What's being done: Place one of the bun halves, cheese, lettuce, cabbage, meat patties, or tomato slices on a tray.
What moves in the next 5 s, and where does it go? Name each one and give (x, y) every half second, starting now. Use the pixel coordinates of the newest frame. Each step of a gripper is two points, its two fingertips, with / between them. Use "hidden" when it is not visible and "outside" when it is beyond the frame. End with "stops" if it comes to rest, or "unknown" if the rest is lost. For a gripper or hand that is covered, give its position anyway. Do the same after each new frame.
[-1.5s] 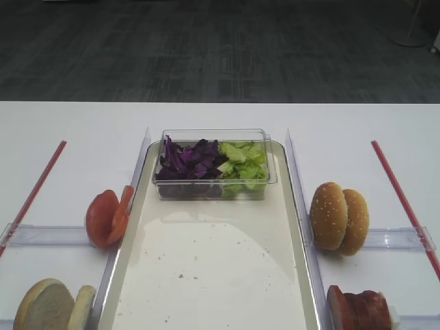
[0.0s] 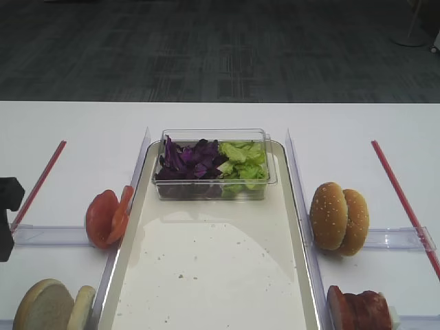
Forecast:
robot's left gripper: outside outside/(31, 278) (33, 285)/(88, 286) (46, 294)/(100, 297) (50, 293)/(102, 298) (52, 302)/(103, 308) (54, 311)/(104, 318) (62, 316)/(98, 322) (70, 316)/(90, 319) (75, 316)/(84, 317) (76, 314)/(83, 316)

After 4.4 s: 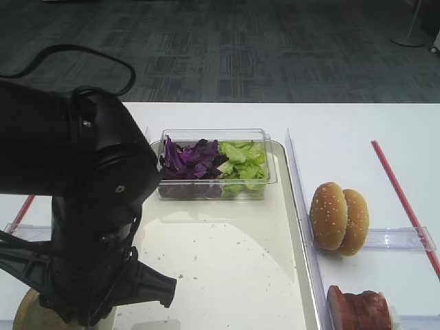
plain bun half: (81, 313) (81, 313) (85, 311) (106, 286) (139, 263) (202, 255) (233, 258) (240, 259) (239, 253) (239, 264) (238, 284)
robot's left gripper: (75, 316)/(85, 317) (76, 314)/(83, 316) (87, 297)/(95, 298) (103, 262)/(111, 263) (128, 247)/(136, 247) (198, 237)/(206, 237) (232, 238)/(239, 238) (225, 244)/(231, 243) (230, 234)/(234, 234) (232, 244)/(235, 243) (232, 268)/(235, 267)

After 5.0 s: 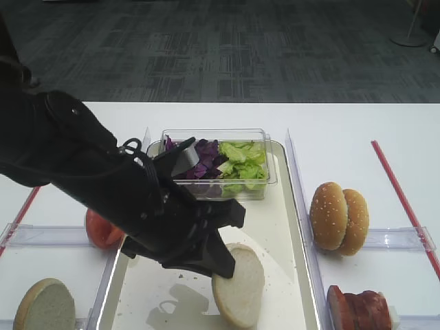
plain bun half: (238, 285) (220, 282) (218, 287) (215, 286) (214, 285) (221, 292) stops
robot's left gripper: (230, 272)/(233, 271) (209, 270)/(212, 269) (206, 278)/(209, 277) (201, 277)/(204, 276) (192, 275)/(203, 272) (172, 277)/(189, 273) (156, 251)/(175, 247) (137, 213)/(160, 212) (66, 192)/(93, 193) outside/(15, 179) outside

